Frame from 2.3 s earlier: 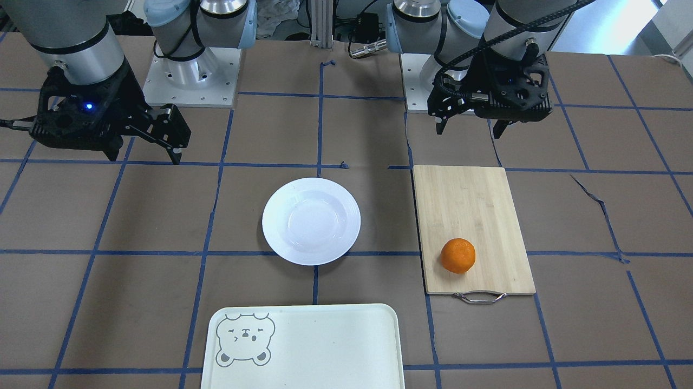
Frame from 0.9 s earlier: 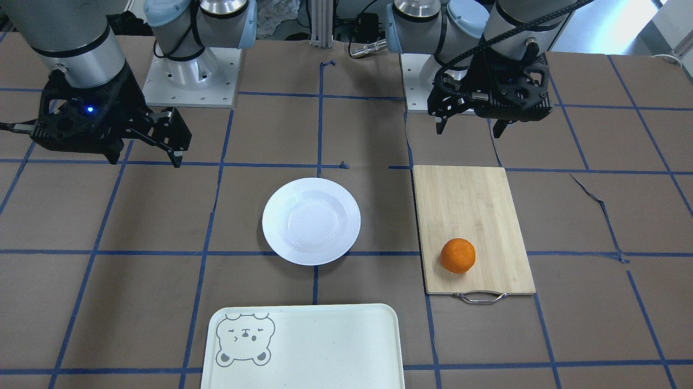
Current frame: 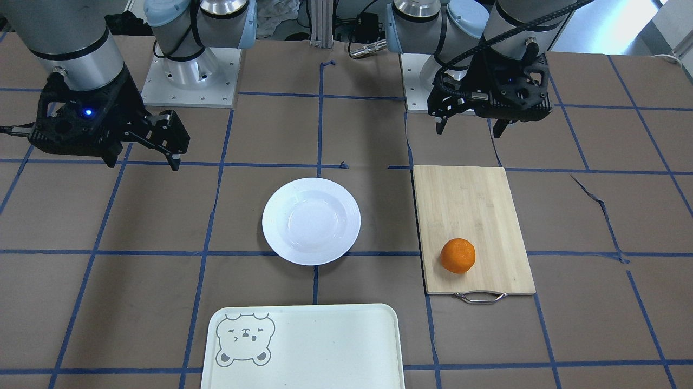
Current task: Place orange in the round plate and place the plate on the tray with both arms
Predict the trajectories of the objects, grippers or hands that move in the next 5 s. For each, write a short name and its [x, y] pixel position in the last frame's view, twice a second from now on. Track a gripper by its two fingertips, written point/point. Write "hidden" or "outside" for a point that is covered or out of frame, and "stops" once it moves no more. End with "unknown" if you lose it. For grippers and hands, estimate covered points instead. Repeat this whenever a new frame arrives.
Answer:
orange: [458, 256] [458, 256] [458, 256] [458, 256] [458, 256] [423, 247] [372, 233] [336, 223] [326, 223] [317, 222] [315, 221]
robot's left gripper: [493, 133]/[441, 130] [494, 140]/[443, 138] [486, 197]/[440, 196] [490, 254]/[446, 254] [477, 255]/[437, 253] [472, 251]/[442, 250] [429, 231]/[397, 232] [336, 208]/[306, 212] [335, 212]/[300, 216] [374, 213]/[330, 223] [418, 180]/[364, 185]
robot's right gripper: [175, 167]/[117, 164] [175, 167]/[117, 164] [177, 167]/[119, 164] [178, 168]/[120, 165] [178, 168]/[121, 166] [180, 168]/[123, 166] [180, 172]/[124, 169] [179, 172]/[123, 169] [184, 176]/[128, 174] [209, 195]/[160, 196] [251, 216]/[214, 218]

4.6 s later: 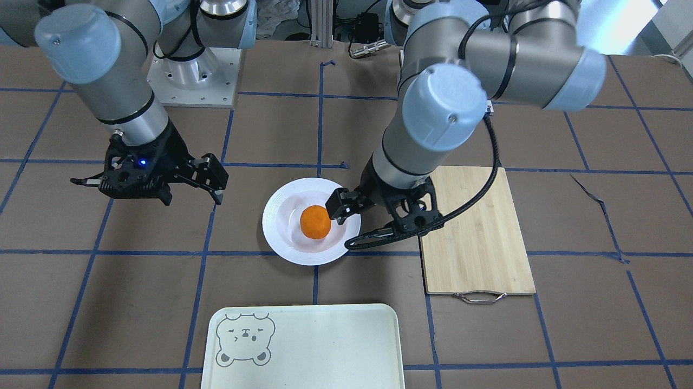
orange: [315, 221] [315, 221] [315, 221] [315, 221] [316, 222] [317, 223] [316, 231] [313, 264] [309, 307] [308, 385] [309, 384]
white round plate: [311, 220] [311, 220] [311, 220] [311, 220] [311, 221] [311, 222] [309, 229] [301, 257] [294, 295] [290, 365] [291, 370]
robot's left gripper: [386, 206]/[341, 216] [424, 173]/[368, 176] [426, 151]/[373, 151] [443, 146]/[391, 143] [489, 149]/[435, 144] [502, 140]/[449, 142] [502, 129]/[449, 133] stops
robot's right gripper: [218, 202]/[172, 202] [260, 220]/[225, 221] [287, 222]/[256, 220] [290, 221]/[261, 219] [291, 221]/[273, 220] [288, 219]/[280, 219] [283, 222]/[280, 222] [278, 231]/[276, 231] [260, 288]/[257, 287] [256, 367]/[254, 366] [258, 374]/[252, 372]

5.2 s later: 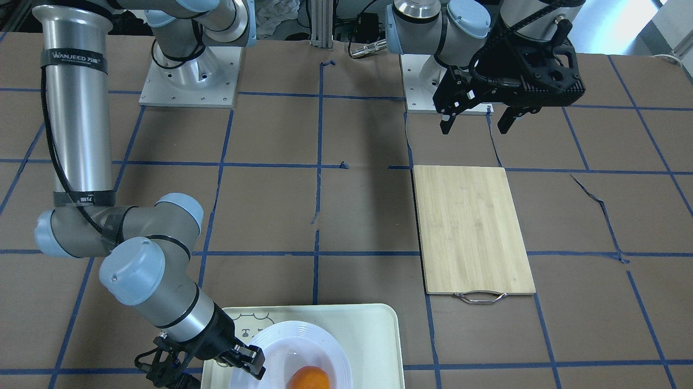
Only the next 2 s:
robot's right gripper: [259, 375]/[249, 372] [232, 375]/[189, 368] [162, 300]/[103, 296] [158, 160]/[90, 164] [172, 151]/[110, 150]

